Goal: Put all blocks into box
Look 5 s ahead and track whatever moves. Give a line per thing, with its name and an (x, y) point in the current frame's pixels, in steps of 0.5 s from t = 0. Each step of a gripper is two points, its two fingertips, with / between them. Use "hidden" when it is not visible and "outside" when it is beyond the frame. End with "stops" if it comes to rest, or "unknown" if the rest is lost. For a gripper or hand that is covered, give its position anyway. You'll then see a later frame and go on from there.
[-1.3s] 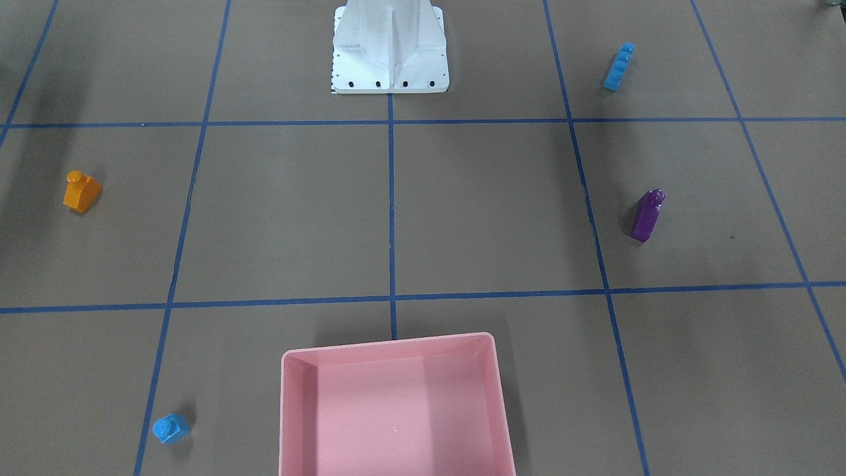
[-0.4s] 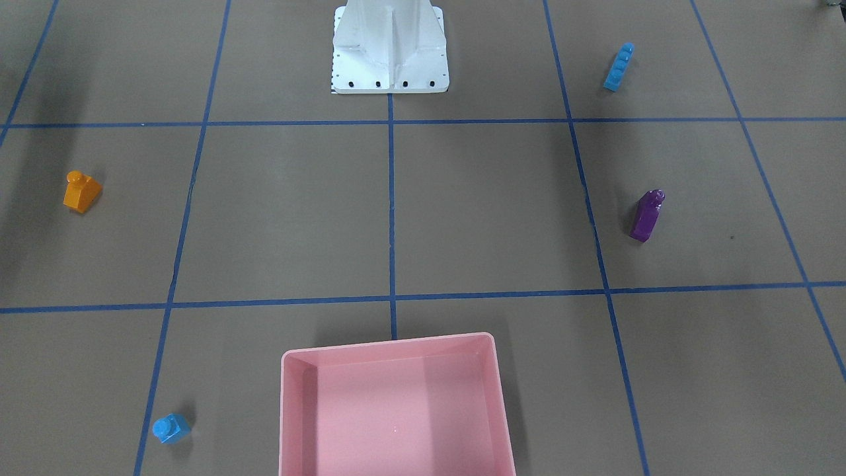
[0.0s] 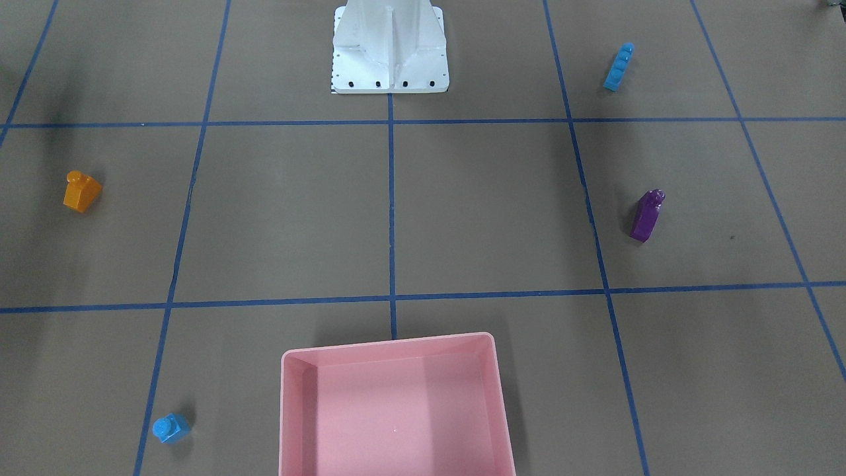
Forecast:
orange block: (82, 192) (82, 192) (82, 192) (83, 192) (92, 194) (126, 218) (196, 274) (256, 342) (310, 417) (317, 429) (331, 425)
robot's left gripper: outside outside outside outside outside outside outside outside outside outside outside/(841, 152)
robot's right gripper: outside (69, 174)/(23, 169) (90, 187)/(48, 181) (101, 188)/(69, 182) (97, 186)/(83, 183) (123, 203)/(108, 202) (207, 262)/(188, 261) (292, 352)/(271, 349) (325, 408)/(302, 405) (331, 420)/(303, 418) (354, 411)/(292, 405)

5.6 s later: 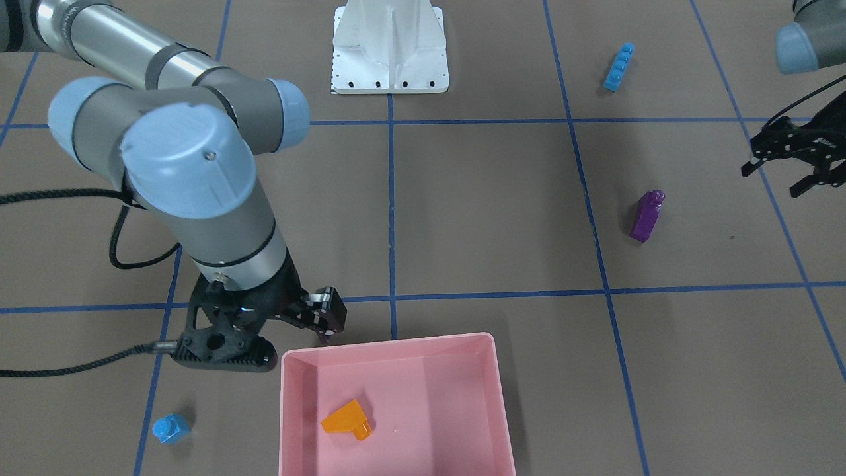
purple block: (648, 216) (648, 216) (648, 216) (648, 216) (621, 221) (589, 227) (535, 259) (462, 311) (450, 338) (450, 361) (451, 383)
robot's left gripper: (792, 195)/(745, 175) (710, 212)/(665, 194) (676, 216)/(635, 197) (663, 216)/(630, 200) (650, 212)/(635, 205) (610, 218)/(595, 214) (532, 231)/(514, 230) (462, 286)/(442, 289) (459, 360)/(438, 366) (468, 370)/(432, 378) (482, 331)/(426, 335)
robot's right gripper: (322, 336)/(255, 332) (210, 235)/(144, 236) (170, 206)/(105, 207) (168, 205)/(104, 207) (168, 207)/(104, 208) (171, 206)/(107, 208) (179, 205)/(115, 209) (184, 204)/(120, 210) (185, 204)/(121, 210) (186, 206)/(123, 211) (186, 212)/(123, 216)

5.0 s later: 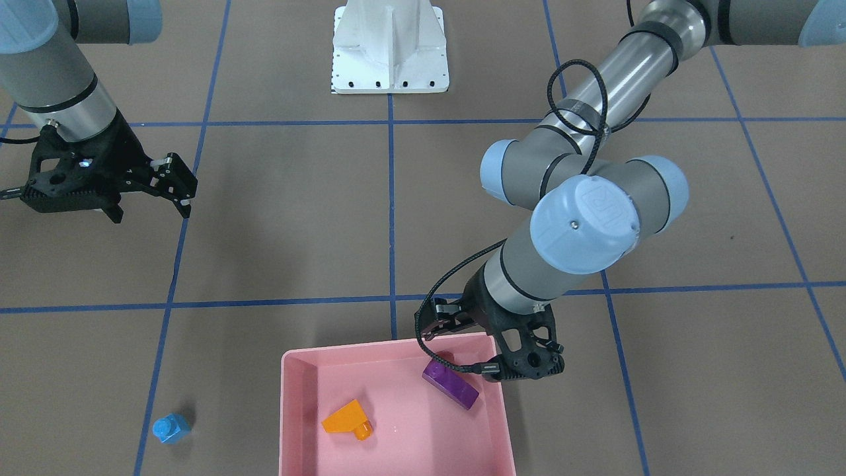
small blue block: (171, 428) (171, 428) (171, 428) (171, 428) (171, 428) (170, 434) (168, 449) (166, 463) (211, 468) (295, 465) (379, 462)
robot's left gripper: (483, 330)/(427, 334) (549, 283)/(499, 277) (611, 228)/(566, 214) (616, 217)/(571, 202) stops
robot's right gripper: (186, 212)/(123, 217) (179, 233)/(116, 238) (191, 326)/(130, 334) (194, 402)/(133, 410) (189, 424)/(129, 431) (194, 419)/(145, 425) (186, 424)/(155, 428) (172, 448)/(148, 451) (219, 471)/(195, 469) (320, 449)/(297, 442) (362, 428)/(307, 412)

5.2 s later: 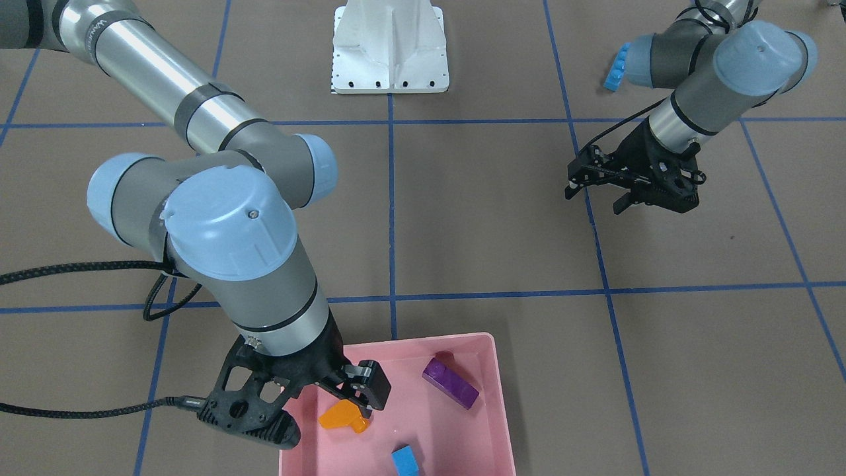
long blue studded block: (619, 66) (619, 66) (619, 66) (619, 66) (619, 66) (619, 66) (619, 66) (610, 69) (585, 93) (561, 118) (530, 159)
robot's left gripper: (613, 210)/(568, 195) (614, 172)/(573, 158) (623, 132)/(583, 120) (639, 106)/(600, 95) (638, 91)/(601, 79) (630, 76)/(594, 63) (631, 74)/(596, 62) (619, 72)/(602, 66) (610, 82)/(596, 78) (579, 110)/(564, 106) (541, 153)/(523, 151)
robot's right gripper: (364, 411)/(300, 393) (309, 335)/(240, 324) (187, 256)/(114, 254) (71, 168)/outside (7, 103)/outside outside outside outside outside outside outside

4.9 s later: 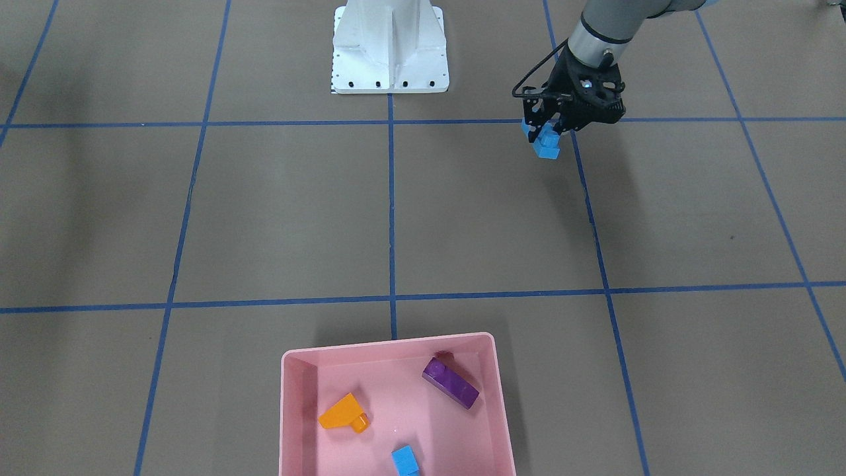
long blue studded block: (542, 136) (496, 228) (451, 321) (436, 361) (433, 380) (431, 397) stops
robot's left gripper: (551, 142)/(534, 139) (508, 206)/(489, 207) (461, 318)/(440, 326) (439, 379)/(416, 390) (454, 333)/(392, 351) (591, 251)/(533, 246) (766, 214)/(708, 197) (817, 204)/(758, 184) outside/(818, 171) stops

